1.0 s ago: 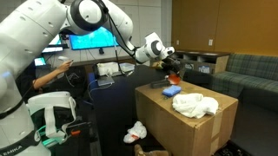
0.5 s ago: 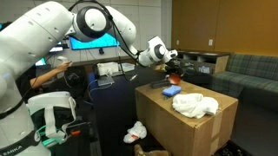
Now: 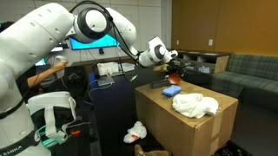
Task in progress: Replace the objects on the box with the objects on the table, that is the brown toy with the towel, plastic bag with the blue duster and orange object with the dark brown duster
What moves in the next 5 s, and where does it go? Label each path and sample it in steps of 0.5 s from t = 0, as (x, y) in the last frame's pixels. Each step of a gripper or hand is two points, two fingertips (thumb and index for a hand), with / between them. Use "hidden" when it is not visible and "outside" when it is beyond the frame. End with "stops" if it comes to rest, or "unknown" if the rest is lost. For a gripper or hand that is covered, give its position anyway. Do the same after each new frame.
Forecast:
orange plush vegetable with green leaves: (175, 79) (174, 77) (174, 74) (173, 72) (165, 66) (153, 65) (135, 71) (118, 82) (104, 95) (104, 102) (110, 108)
human hand on the left: (66, 62)/(67, 65) (64, 58)/(65, 61) (61, 54)/(62, 57) (57, 51)/(59, 53) (44, 49)/(44, 52) (29, 52)/(31, 54) (26, 55)/(28, 57) (27, 63)/(29, 65) (36, 72)/(38, 74) (42, 77)/(43, 79) (43, 79)/(44, 82)
human hand on the right: outside outside outside outside (47, 90)/(46, 93) (50, 89)/(50, 92) (39, 91)/(39, 95) (34, 91)/(33, 95) outside outside outside
gripper: (183, 79)/(174, 79) (182, 79)/(177, 80) (180, 79)/(178, 79) (178, 71)/(176, 72) (170, 65)/(168, 65) (157, 64)/(155, 65) (138, 69)/(137, 69) (121, 82)/(120, 83) (106, 96)/(105, 96) (104, 103)/(103, 102) (113, 109)/(112, 108)

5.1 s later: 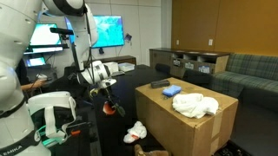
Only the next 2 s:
orange plush vegetable with green leaves: (112, 109) (113, 113) (114, 116) (115, 119) (115, 119)
gripper: (114, 110)/(114, 109) (118, 111)/(117, 108) (119, 107)/(118, 103) (116, 99)/(113, 96) (114, 88)/(110, 87)

